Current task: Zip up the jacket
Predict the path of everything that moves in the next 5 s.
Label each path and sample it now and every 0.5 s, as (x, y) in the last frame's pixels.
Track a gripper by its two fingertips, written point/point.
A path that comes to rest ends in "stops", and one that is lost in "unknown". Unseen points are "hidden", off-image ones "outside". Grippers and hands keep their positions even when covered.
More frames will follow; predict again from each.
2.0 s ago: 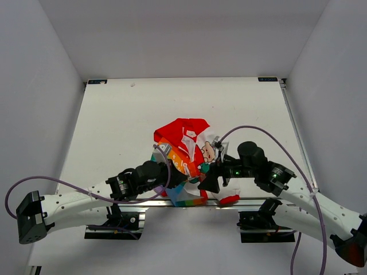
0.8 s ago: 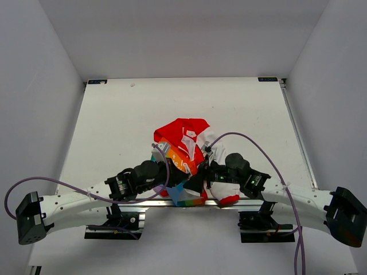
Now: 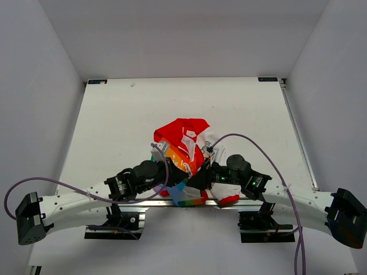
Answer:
robot's left gripper: (188, 174)/(188, 174) (188, 175)/(188, 175) (188, 177)/(188, 177) (186, 177)/(186, 177) (187, 180)/(187, 180) (185, 177)/(185, 177) (185, 174)/(185, 174) (182, 172)/(182, 172) (167, 169)/(178, 173) (168, 160)/(186, 170) (170, 157)/(184, 166)
robot's right gripper: (185, 183)/(187, 181) (187, 181)/(187, 181) (187, 179)/(187, 179) (186, 178)/(186, 178) (187, 178)/(187, 178) (185, 173)/(185, 173) (184, 168)/(184, 168) (183, 166)/(183, 166) (185, 159)/(185, 159) (186, 158)/(186, 158) (182, 157)/(182, 157)

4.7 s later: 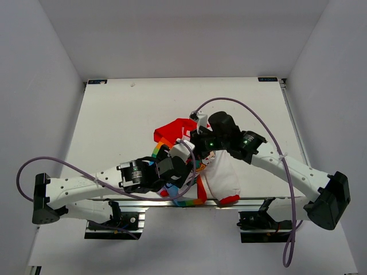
red, white and rainbow hooded jacket: (193, 163) (193, 163) (193, 163) (193, 163) (193, 163) (192, 163) (191, 166) (190, 170) stops
robot's left gripper: (168, 161)/(184, 172) (173, 158)/(180, 162) (178, 159)/(178, 159) (180, 165)/(180, 165) (177, 170)/(177, 170) (170, 177)/(170, 177) (175, 191)/(175, 191) (167, 198)/(181, 208) (161, 180)/(179, 182) (164, 158)/(165, 158) (176, 135)/(176, 135)
robot's right gripper: (183, 156)/(183, 156) (182, 157)/(182, 157) (181, 150)/(181, 150) (182, 151)/(182, 151) (178, 144)/(178, 144) (176, 135)/(176, 135) (225, 84)/(225, 84) (200, 135)/(201, 134) (190, 150)/(196, 147) (196, 149)/(200, 148) (200, 150)/(204, 150)

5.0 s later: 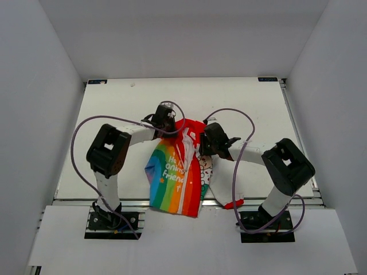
red, white and rainbow hooded jacket: (189, 169) (182, 154) (184, 153) (185, 153) (186, 152) (188, 151) (187, 152) (185, 152) (185, 152) (186, 150) (181, 144)
robot's left gripper: (176, 135)/(176, 135) (187, 118)/(195, 118) (142, 147)/(158, 140) (142, 180)/(156, 170) (153, 167)/(153, 167) (151, 126)/(151, 126) (153, 162)/(154, 162) (147, 154)/(163, 152) (157, 159)/(172, 162) (167, 156)/(167, 156) (165, 128)/(165, 128)
robot's right gripper: (200, 150)/(204, 150) (200, 144)/(206, 142) (181, 140)/(186, 135) (184, 146)/(190, 141) (186, 145)/(192, 141) (189, 139)/(197, 135) (189, 139)/(196, 134) (189, 142)/(196, 138) (196, 142)/(202, 138) (195, 143)/(200, 139) (192, 132)/(199, 128)

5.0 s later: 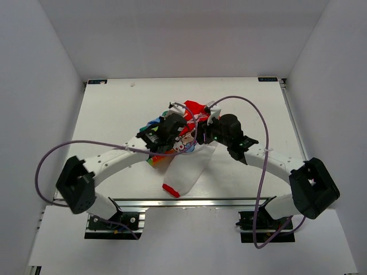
red, white and rainbow hooded jacket: (181, 144) (176, 137) (179, 140) stops
robot's left gripper: (165, 129)/(165, 129) (168, 116)/(168, 116) (172, 122)/(172, 122) (168, 124)/(168, 124) stops
robot's right gripper: (192, 133)/(198, 129) (198, 119)/(206, 115) (179, 120)/(186, 116) (198, 129)/(203, 127) (193, 130)/(199, 127) (188, 129)/(191, 129) (186, 129)/(188, 130) (184, 127)/(185, 128) stops

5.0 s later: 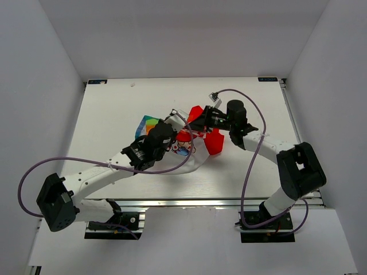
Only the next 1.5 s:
robot's left gripper: (167, 126)/(167, 126) (162, 128)/(162, 128) (148, 135)/(167, 140) (132, 139)/(153, 135)
robot's right gripper: (186, 126)/(186, 126) (207, 124)/(207, 124) (204, 122)/(216, 121) (220, 113)/(237, 115)

